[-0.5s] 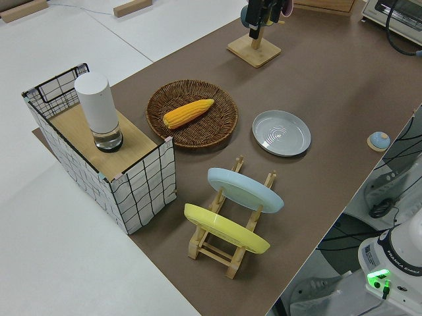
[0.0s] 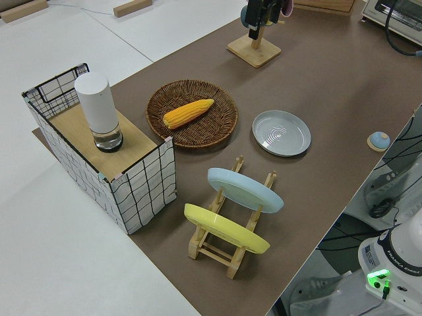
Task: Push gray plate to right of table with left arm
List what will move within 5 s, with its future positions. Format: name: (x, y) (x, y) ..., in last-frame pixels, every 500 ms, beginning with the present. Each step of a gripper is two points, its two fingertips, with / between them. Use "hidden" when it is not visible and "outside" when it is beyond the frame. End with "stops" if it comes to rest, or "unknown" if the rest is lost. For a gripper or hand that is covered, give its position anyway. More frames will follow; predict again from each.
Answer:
gray plate: (282, 133) (282, 133) (282, 133) (282, 133) (282, 133) (282, 133) (282, 133) (283, 133) (284, 132) (298, 122) (315, 109)
black robot gripper: (254, 38)/(274, 22) (251, 46)/(270, 30) (249, 57)/(268, 41) (251, 91)/(269, 74) (253, 125)/(270, 108) (256, 154)/(270, 138) (262, 161)/(268, 155) (267, 160)/(269, 158) (272, 154)/(274, 152) (288, 141)/(290, 139) (307, 128)/(309, 126)

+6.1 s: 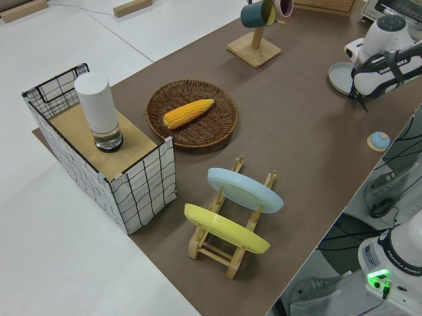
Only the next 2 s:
black robot gripper: (351, 98)/(353, 96) (346, 97)/(348, 95) (340, 96)/(343, 94) (332, 95)/(335, 93) (288, 82)/(291, 80)

